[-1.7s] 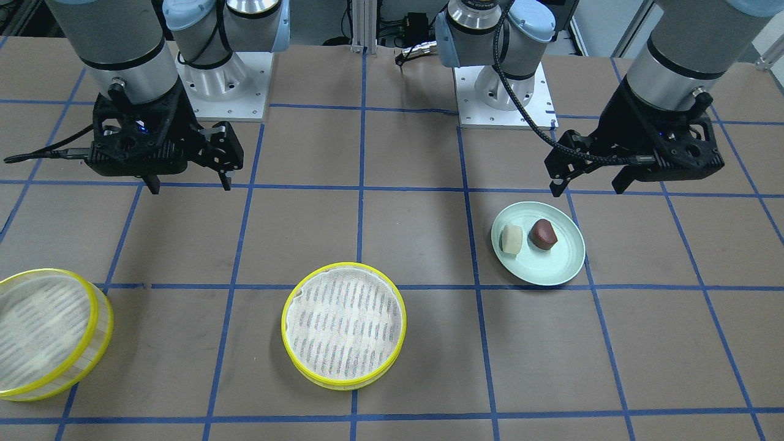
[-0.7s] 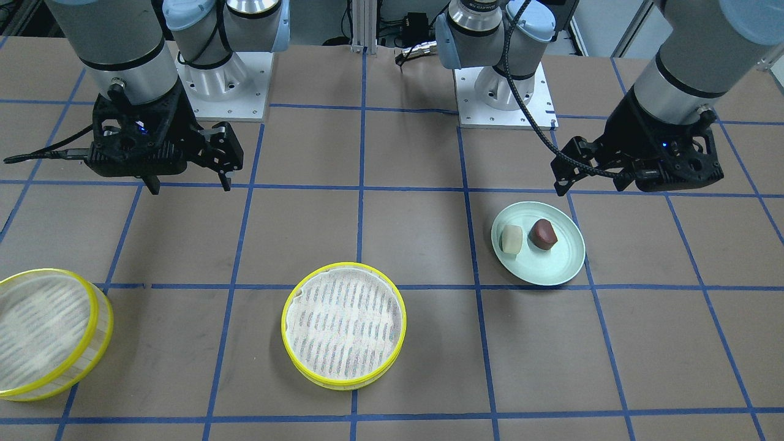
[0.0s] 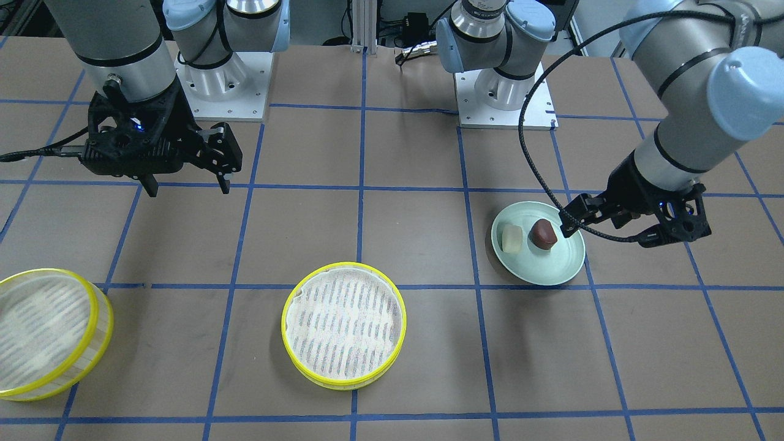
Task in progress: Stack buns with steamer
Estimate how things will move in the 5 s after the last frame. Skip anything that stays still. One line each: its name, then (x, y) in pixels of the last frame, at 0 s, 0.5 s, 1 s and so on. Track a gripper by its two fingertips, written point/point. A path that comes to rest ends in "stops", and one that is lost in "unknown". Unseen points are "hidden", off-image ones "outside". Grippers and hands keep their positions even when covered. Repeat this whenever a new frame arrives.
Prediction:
yellow-rimmed steamer tray: (42, 334) (42, 334) (42, 334) (42, 334) (42, 334) (42, 334) (42, 334) (42, 330) (43, 322) (49, 317) (57, 313)
white bun: (512, 239) (512, 240) (512, 240) (512, 241) (512, 243) (513, 245) (515, 247) (515, 255) (510, 264) (467, 284) (417, 304)
robot's left gripper: (611, 224)/(566, 232) (579, 246)/(538, 254) (555, 238)/(516, 239) (541, 236)/(503, 235) (534, 238)/(505, 236) (532, 239)/(505, 238) (523, 242)/(508, 242) (525, 248)/(523, 248) (521, 262)/(520, 262) (469, 300)/(467, 300) (411, 317)/(410, 317)
robot's right gripper: (226, 190)/(160, 193) (225, 195)/(159, 198) (180, 232)/(114, 231) (82, 266)/(21, 263) (19, 300)/outside outside outside outside outside outside outside

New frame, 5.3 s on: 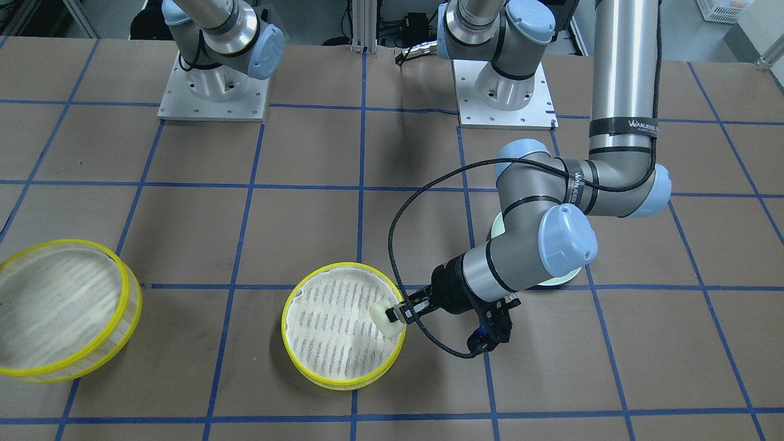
yellow-rimmed steamer tray: (62, 310) (92, 306) (135, 303) (204, 303) (274, 303) (331, 305) (341, 309) (341, 310) stops
white bun: (383, 318) (372, 324) (364, 328) hidden hidden hidden hidden hidden hidden hidden hidden
brown bun: hidden hidden hidden hidden hidden (541, 230) (542, 231) (548, 241) (554, 251) (558, 259) (562, 267)
robot's left gripper: (392, 317)/(390, 318) (400, 315)/(379, 332) (465, 318)/(432, 338) (590, 283)/(552, 299) (580, 251)/(543, 260) (557, 240)/(523, 246) (560, 239)/(527, 245) (550, 249)/(541, 250) (556, 261)/(550, 264) (566, 270)/(563, 272) (570, 276)/(567, 279)
robot's right gripper: outside (20, 292)/(15, 292) (62, 292)/(56, 291) (159, 289)/(154, 287) (242, 279)/(236, 277) (273, 279)/(268, 277) (282, 287)/(278, 285) (284, 293)/(280, 292) stops

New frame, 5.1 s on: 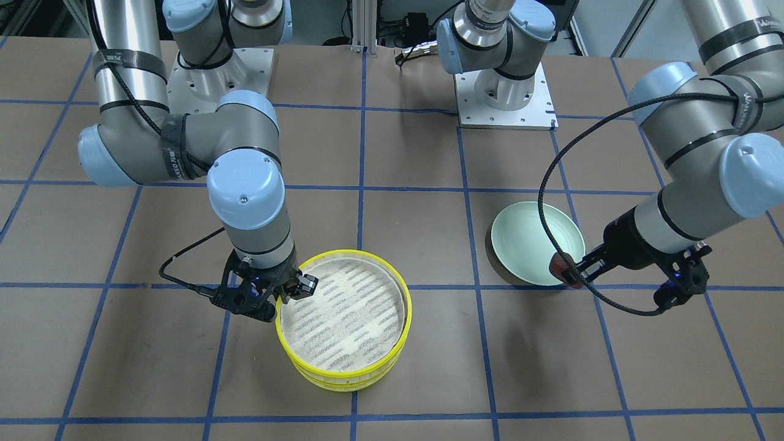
brown bun: (562, 268) (530, 284) (461, 305) (420, 319) (389, 331) (359, 343) (349, 347) stops
robot's left gripper: (570, 277)/(566, 280) (541, 289)/(538, 292) (473, 315)/(471, 319) (392, 308)/(389, 311) (385, 302)/(373, 313) (399, 292)/(368, 318) (456, 302)/(416, 317) (578, 262)/(526, 268) (623, 192)/(564, 196) (614, 162)/(556, 163) (608, 158)/(551, 159)
robot's right gripper: (286, 296)/(281, 295) (291, 299)/(274, 293) (262, 265)/(211, 255) (203, 197)/(141, 193) (219, 153)/(156, 153) (235, 151)/(172, 153) (236, 154)/(173, 156) (236, 155)/(173, 157) (227, 155)/(163, 155) stops

